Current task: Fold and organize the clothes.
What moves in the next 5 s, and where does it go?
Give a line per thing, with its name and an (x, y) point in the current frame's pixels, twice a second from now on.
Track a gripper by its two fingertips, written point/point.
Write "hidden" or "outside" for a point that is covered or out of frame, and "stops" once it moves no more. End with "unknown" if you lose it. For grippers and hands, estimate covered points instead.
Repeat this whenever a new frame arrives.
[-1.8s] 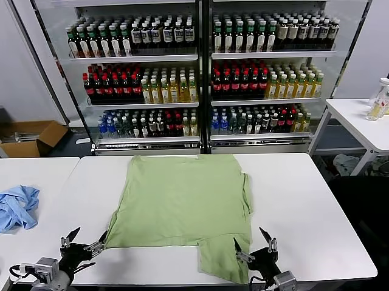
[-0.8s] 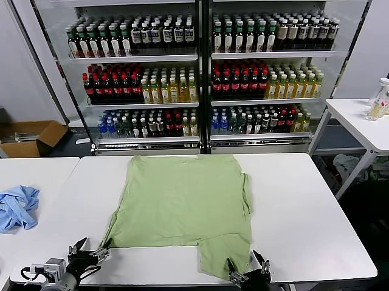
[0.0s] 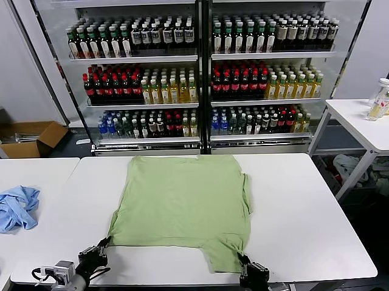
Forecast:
light green shirt: (185, 206) (187, 208) (192, 215) (193, 212) (193, 206) (193, 201) (194, 201) (194, 201) (194, 204) (195, 212) (195, 220)
robot's left gripper: (108, 240)/(110, 241) (107, 240)/(108, 240) (103, 252)/(105, 252) (110, 228)/(112, 228) (121, 211)/(122, 212) (116, 208)/(122, 208) (101, 209)/(120, 210) (109, 224)/(132, 226) (115, 228)/(125, 229) (119, 231)/(121, 232) (115, 249)/(117, 249)
robot's right gripper: (241, 258)/(239, 258) (256, 252)/(255, 252) (269, 253)/(267, 253) (268, 220)/(267, 221) (261, 210)/(259, 210) (258, 213)/(250, 215) (272, 219)/(250, 224) (267, 226)/(248, 229) (258, 228)/(252, 229) (264, 234)/(262, 234) (270, 248)/(266, 249)

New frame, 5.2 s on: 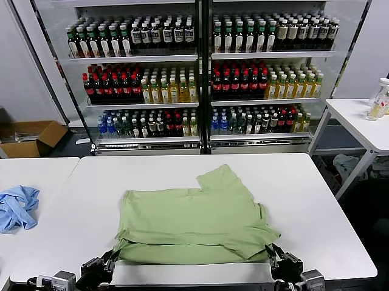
light green shirt: (196, 223) (196, 224) (196, 224) (196, 224) (196, 224) (196, 224) (195, 223) (195, 222) (195, 222) (193, 229) (191, 236)
robot's left gripper: (112, 250)/(118, 251) (98, 223)/(119, 226) (109, 199)/(132, 203) (113, 190)/(133, 193) (113, 189)/(133, 192) (113, 189)/(132, 191) (121, 190)/(131, 191) (128, 190)/(129, 190) (125, 187)/(126, 187) (118, 203)/(119, 203) (117, 219)/(119, 219)
robot's right gripper: (277, 249)/(266, 251) (286, 212)/(261, 218) (261, 175)/(239, 178) (245, 162)/(226, 164) (236, 168)/(217, 169) (231, 168)/(215, 169) (226, 170)/(220, 170) (226, 171)/(225, 171) (237, 165)/(236, 165) (248, 186)/(247, 186) (258, 214)/(256, 214)

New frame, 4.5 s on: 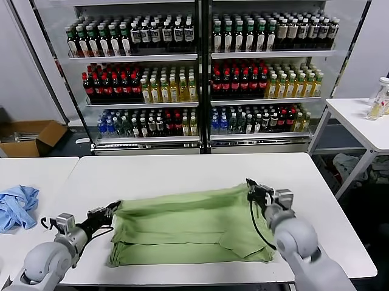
light green shirt: (193, 229) (191, 236) (191, 236) (192, 236) (184, 236) (161, 235) (137, 234) (144, 233) (163, 233) stops
robot's left gripper: (118, 203)/(119, 203) (117, 219)/(119, 219) (111, 217)/(121, 219) (107, 230)/(131, 228) (113, 233)/(128, 230) (120, 231)/(122, 230) (61, 216)/(63, 216) (118, 213)/(120, 212) (169, 212)/(170, 212) (181, 205)/(189, 204) (131, 216)/(153, 214)
robot's right gripper: (248, 186)/(247, 186) (258, 214)/(256, 214) (268, 223)/(255, 225) (275, 228)/(249, 233) (274, 229)/(248, 235) (275, 229)/(249, 234) (276, 226)/(250, 232) stops

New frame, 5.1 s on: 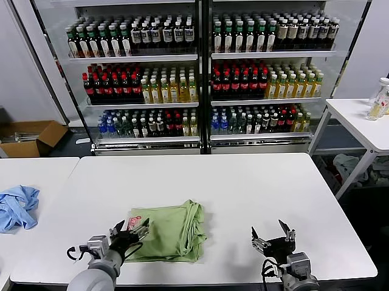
light green shirt: (163, 233) (163, 233) (161, 233) (155, 231) (148, 227) (141, 223) (151, 223) (165, 224) (166, 224) (166, 224) (173, 221)
robot's left gripper: (124, 221)/(147, 219) (116, 231)/(136, 229) (128, 230)/(134, 229) (102, 216)/(103, 216) (52, 195)/(53, 194) (150, 207)/(152, 206) (180, 197)/(185, 196) (155, 189)/(175, 191) (115, 196)/(142, 198) (107, 198)/(134, 199) (107, 195)/(134, 197)
robot's right gripper: (278, 225)/(252, 231) (279, 226)/(253, 231) (280, 225)/(254, 230) (279, 223)/(254, 228) (282, 222)/(256, 227) (282, 221)/(256, 227) (282, 217)/(256, 222) (258, 211)/(234, 216) (216, 214)/(194, 218) (203, 217)/(190, 219) (205, 212)/(203, 212)

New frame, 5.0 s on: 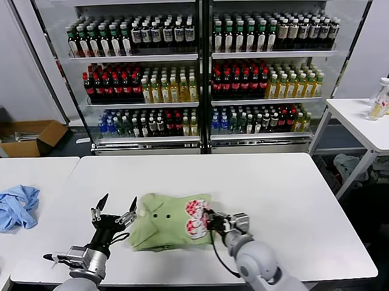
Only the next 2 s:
light green shirt: (173, 221) (212, 214) stops
robot's left gripper: (107, 195)/(134, 197) (115, 189)/(142, 194) (115, 188)/(143, 195) (116, 182)/(142, 189) (116, 172)/(142, 178)
robot's right gripper: (205, 212)/(203, 212) (242, 201)/(239, 201) (264, 190)/(248, 194) (286, 169)/(262, 175) (291, 166)/(266, 172)

